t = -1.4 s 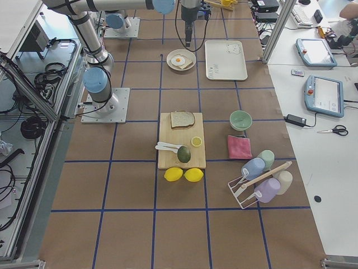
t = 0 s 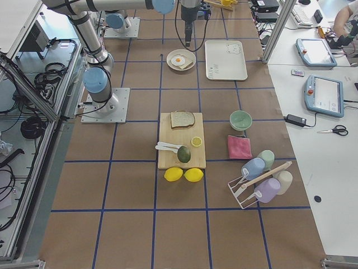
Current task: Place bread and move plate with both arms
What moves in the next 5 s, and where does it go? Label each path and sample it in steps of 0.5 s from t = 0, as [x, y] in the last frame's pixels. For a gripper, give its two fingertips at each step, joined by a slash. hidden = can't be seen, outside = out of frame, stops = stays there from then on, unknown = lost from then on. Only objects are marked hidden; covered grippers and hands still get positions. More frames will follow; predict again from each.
robot's right gripper: [188, 35]/[188, 46] [188, 36]/[188, 47] [188, 36]/[188, 47] [188, 36]/[187, 47] [190, 43]/[189, 54] [194, 61]/[191, 72] [192, 81]/[188, 91] [191, 98]/[189, 103] [189, 104]/[187, 109] [189, 108]/[187, 113] [189, 109]/[186, 115]

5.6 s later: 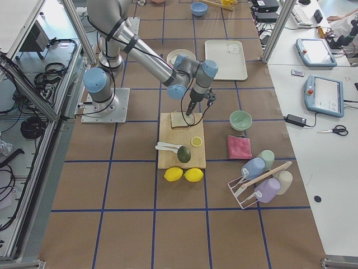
plain bread slice: [182, 119] [182, 119] [184, 117] [186, 114] [186, 103] [182, 78] [177, 57] [177, 54] stops
robot's right gripper: [189, 110]/[187, 115] [190, 111]/[187, 115] [189, 113]/[189, 113] [192, 111]/[192, 112] [193, 97]/[193, 98] [190, 72]/[190, 72] [184, 51]/[184, 51] [184, 47]/[183, 47] [185, 47]/[184, 47] [186, 48]/[185, 48] [187, 48]/[186, 49]

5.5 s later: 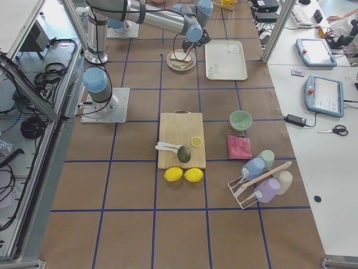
plain bread slice: [181, 56] [181, 57] [181, 57] [181, 57] [181, 57] [181, 57] [181, 57] [181, 56] [183, 54] [185, 54] [188, 51]
round cream plate with egg toast: [181, 60] [181, 60] [181, 60] [181, 60] [181, 60] [181, 60] [181, 60] [182, 59] [183, 58] [185, 57] [188, 55]
robot's left gripper: outside outside outside outside [184, 21]/[187, 28] [178, 39]/[181, 47] [179, 45]/[181, 52] [180, 48]/[181, 53] [181, 50]/[181, 51] [184, 47]/[184, 48] [188, 44]/[188, 44]
robot's right gripper: [193, 48]/[185, 52] [199, 48]/[190, 55] [196, 45]/[192, 55] [191, 46]/[190, 56] [188, 46]/[188, 56] [188, 43]/[187, 53] [188, 40]/[188, 51] [190, 40]/[190, 51] stops

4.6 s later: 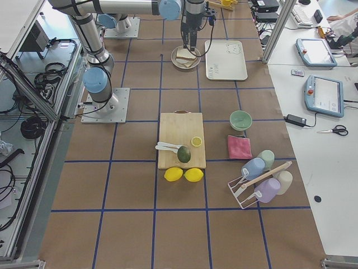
plain bread slice: [186, 54] [189, 50] [196, 48] [210, 48] [220, 49] [222, 51] stops
round cream plate with egg toast: [186, 57] [189, 54] [196, 51] [210, 52] [220, 53] [222, 54] stops
robot's left gripper: [185, 47]/[185, 47] [189, 43]/[189, 43] [194, 42]/[194, 42] [208, 42]/[208, 42] [220, 46]/[221, 46] [222, 48]/[222, 48] [220, 42]/[222, 44] [210, 26]/[211, 28] [194, 11]/[194, 14] outside/[182, 4] outside

